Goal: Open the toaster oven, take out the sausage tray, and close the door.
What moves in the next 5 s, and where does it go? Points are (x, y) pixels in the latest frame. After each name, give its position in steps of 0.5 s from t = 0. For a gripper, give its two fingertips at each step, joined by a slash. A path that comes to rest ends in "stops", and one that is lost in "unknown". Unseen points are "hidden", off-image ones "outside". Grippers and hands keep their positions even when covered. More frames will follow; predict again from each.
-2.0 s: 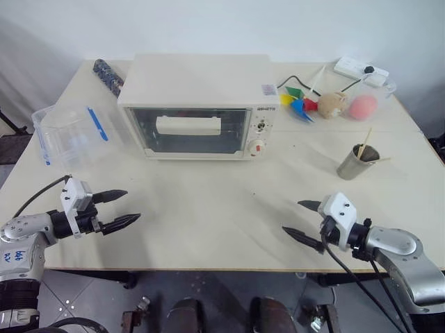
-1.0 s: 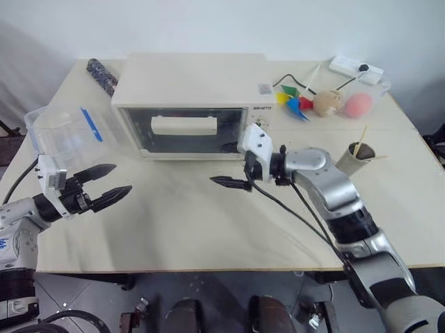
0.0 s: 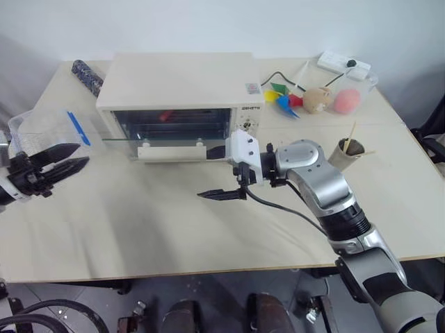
glass oven door with white handle: (175, 148) (176, 154) (179, 160) (183, 170) (181, 179) (177, 185) stops
metal baking tray: (176, 111) (177, 111) (180, 110) (183, 110) (179, 109) (174, 109) (173, 110) (172, 110) (170, 112) (170, 119) (172, 121)
red sausage: (170, 110) (171, 110) (173, 109) (177, 109) (173, 109) (167, 109) (166, 110) (165, 110) (163, 112) (162, 119) (165, 121)
left gripper: (81, 145)/(90, 158) (99, 130)/(101, 133) (134, 145)/(136, 147) (141, 157)/(143, 161) (142, 160)/(147, 167) (138, 159)/(149, 172) (121, 159)/(139, 173) (115, 149)/(135, 164) (114, 135)/(133, 147) (123, 123)/(139, 136) (127, 121)/(143, 135)
right gripper: (200, 154)/(197, 195) (203, 163)/(196, 202) (221, 175)/(214, 210) (260, 189)/(254, 219) (222, 169)/(219, 190) (190, 144)/(191, 159) (192, 118)/(191, 135) (186, 120)/(186, 125) (184, 123)/(184, 127) (184, 130)/(184, 134) (186, 133)/(186, 137)

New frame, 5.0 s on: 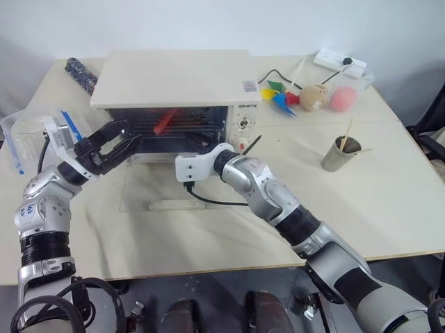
glass oven door with white handle: (175, 186) (175, 185) (175, 183) (178, 180) (177, 180) (179, 180) stops
metal baking tray: (172, 121) (172, 121) (173, 124) (178, 132) (179, 146) (184, 152) (188, 151) (190, 155) (193, 162) (194, 169) (196, 176)
red sausage: (165, 121) (164, 120) (167, 124) (171, 133) (173, 148) (178, 153) (183, 152) (184, 156) (185, 162) (187, 170) (190, 178)
red sausage: hidden hidden hidden (170, 117) (167, 128) (168, 133) (172, 131) (172, 135) (175, 142) (177, 149) (180, 156)
left gripper: (127, 121)/(143, 135) (127, 120)/(143, 135) (130, 119)/(145, 133) (135, 115)/(150, 129) (132, 115)/(146, 130) (111, 140)/(126, 147) (131, 167)/(129, 170) (133, 161)/(133, 175) (154, 170)/(152, 174) (158, 176)/(156, 180) (162, 182)/(159, 186)
right gripper: (186, 133)/(186, 137) (185, 130)/(186, 135) (186, 134)/(187, 140) (189, 147)/(191, 152) (193, 161)/(195, 166) (200, 166)/(202, 171) (206, 166)/(209, 171) (207, 169)/(209, 174) (208, 176)/(211, 181) (206, 176)/(210, 192) (203, 177)/(210, 202)

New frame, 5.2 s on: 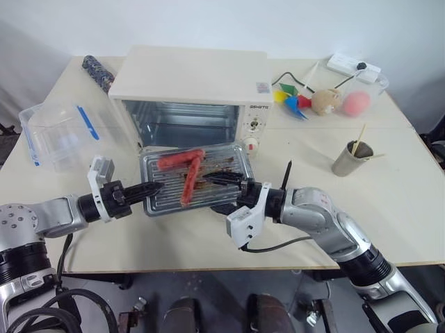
glass oven door with white handle: (182, 180) (183, 180) (184, 180) (184, 180) (181, 180) (181, 178) (178, 163) (178, 147) (180, 132) (181, 129) (184, 129)
metal baking tray: (197, 178) (191, 184) (182, 190) (164, 186) (127, 192) (88, 200) (64, 215) (106, 210) (164, 200) (192, 196) (203, 199)
red sausage: (191, 181) (185, 186) (177, 191) (160, 188) (128, 195) (92, 203) (69, 218) (106, 212) (159, 201) (184, 197) (196, 200)
red sausage: (181, 159) (173, 166) (162, 173) (140, 173) (102, 186) (61, 202) (36, 222) (81, 209) (143, 187) (174, 181) (189, 182)
left gripper: (164, 184)/(161, 189) (159, 193)/(156, 197) (151, 202)/(149, 207) (137, 205)/(135, 210) (108, 217)/(108, 224) (77, 230)/(78, 236) (57, 246)/(60, 252) (90, 234)/(91, 239) (136, 215)/(133, 220) (160, 200)/(156, 207) (172, 191)/(165, 202)
right gripper: (202, 177)/(210, 207) (222, 182)/(225, 207) (249, 191)/(250, 204) (258, 197)/(258, 200) (242, 196)/(242, 197) (232, 192)/(232, 194) (228, 172)/(228, 175) (235, 168)/(235, 170) (246, 167)/(246, 169) (263, 171)/(261, 185) (278, 170)/(275, 195)

